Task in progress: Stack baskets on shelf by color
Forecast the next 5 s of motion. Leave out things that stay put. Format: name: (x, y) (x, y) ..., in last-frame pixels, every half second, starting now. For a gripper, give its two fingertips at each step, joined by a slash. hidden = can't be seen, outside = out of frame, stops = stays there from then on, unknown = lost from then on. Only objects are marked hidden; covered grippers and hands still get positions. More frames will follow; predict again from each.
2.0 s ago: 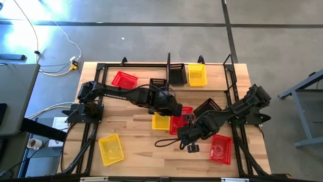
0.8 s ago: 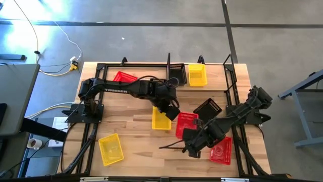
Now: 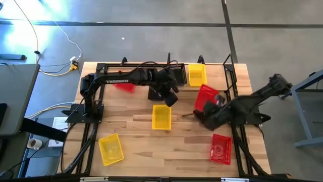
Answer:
red plastic basket: (206, 99) (216, 83) (217, 78) (217, 78) (217, 78) (218, 77) (218, 76) stops
robot's left gripper: (173, 97)/(175, 100) (172, 91)/(174, 94) stops
robot's right gripper: (205, 111)/(205, 111) (214, 96)/(214, 96) (219, 90)/(219, 90) (219, 90)/(219, 90) (218, 89)/(218, 89) (221, 88)/(221, 88) stops

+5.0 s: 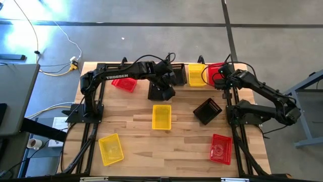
robot's left gripper: (172, 92)/(174, 95) (172, 92)/(174, 95) (172, 92)/(174, 95) (172, 91)/(174, 95) (172, 92)/(174, 96) (172, 92)/(174, 96) (163, 101)/(164, 105) (154, 104)/(155, 109) (151, 110)/(151, 116) (149, 118)/(148, 124) (150, 116)/(149, 122)
robot's right gripper: (221, 85)/(221, 85) (221, 86)/(221, 86) (220, 85)/(220, 85) (219, 86)/(219, 85) (222, 85)/(222, 83) (217, 86)/(218, 85) (207, 97)/(208, 96) (203, 105)/(205, 105) (206, 115)/(208, 115) (209, 120)/(211, 120) (200, 121)/(201, 120)

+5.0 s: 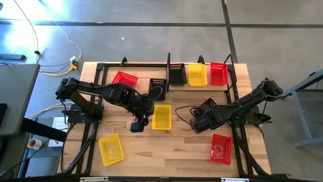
black plastic basket: (207, 111) (207, 111) (206, 112) (200, 112) (191, 99) (184, 84) (180, 73) (179, 71) (179, 72) stops
robot's left gripper: (150, 116)/(149, 122) (150, 116)/(149, 122) (150, 116)/(149, 122) (150, 116)/(149, 122) (150, 116)/(149, 122) (151, 109)/(151, 115) (151, 98)/(153, 104) (150, 89)/(152, 94) stops
robot's right gripper: (200, 121)/(201, 120) (199, 117)/(200, 117) (199, 122)/(201, 121) (193, 122)/(193, 122) (186, 115)/(186, 115) (185, 96)/(185, 96) (187, 81)/(187, 81) (184, 80)/(184, 80) (182, 83)/(182, 83) (184, 80)/(184, 80) (183, 80)/(183, 78)

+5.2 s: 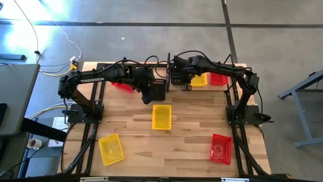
yellow plastic basket: (161, 117) (161, 117) (161, 117) (161, 117) (161, 117) (161, 117) (161, 117) (161, 121) (163, 125) (169, 127) (176, 120)
robot's left gripper: (150, 89)/(152, 93) (150, 93)/(152, 97) (147, 99)/(149, 104) (148, 110)/(150, 114) (154, 124)/(154, 130) (151, 117)/(155, 121) (151, 115)/(155, 118) (153, 117)/(154, 118) (156, 123)/(157, 123) (164, 125)/(164, 125) (178, 116)/(178, 116)
robot's right gripper: (183, 80)/(183, 77) (186, 85)/(187, 82) (185, 95)/(187, 92) (189, 100)/(191, 98) (189, 96)/(191, 93) (188, 97)/(189, 94) (188, 97)/(189, 94) (191, 104)/(192, 101) (188, 124)/(188, 121) (181, 137)/(180, 134) (181, 137)/(179, 133)

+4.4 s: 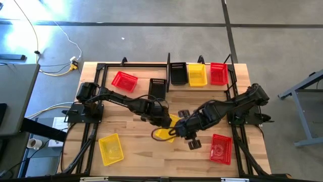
yellow plastic basket: (168, 128) (175, 121) (181, 115) (186, 111) (188, 111) (190, 113) (193, 114) (197, 100) (204, 76) (207, 61) (207, 56)
robot's left gripper: (162, 125)/(162, 125) (176, 119)/(176, 119) (178, 112)/(178, 112) (179, 112)/(179, 112) (181, 112)/(181, 112) (179, 112)/(182, 113) (179, 108)/(181, 110) (175, 94)/(177, 96) (167, 85)/(168, 88) (164, 77)/(165, 79) (163, 72)/(164, 75)
robot's right gripper: (182, 135)/(181, 132) (180, 137)/(179, 134) (183, 130)/(182, 125) (187, 128)/(186, 123) (187, 126)/(187, 126) (189, 128)/(189, 128) (191, 129)/(191, 129) (192, 115)/(192, 115) (196, 91)/(196, 91) (203, 72)/(203, 72) (199, 69)/(199, 69)

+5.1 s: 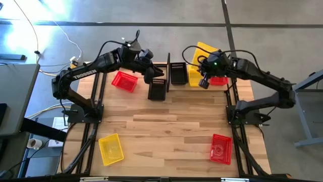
yellow plastic basket: (206, 57) (203, 63) (199, 69) (197, 71) stops
robot's right gripper: (197, 70)/(197, 70) (197, 79)/(197, 79) (198, 81)/(198, 81) (197, 82)/(197, 82) (196, 83)/(196, 83) (197, 82)/(197, 82) (195, 81)/(196, 78) (198, 82)/(198, 79) (197, 89)/(197, 86) (201, 87)/(202, 84) (201, 92)/(202, 89)

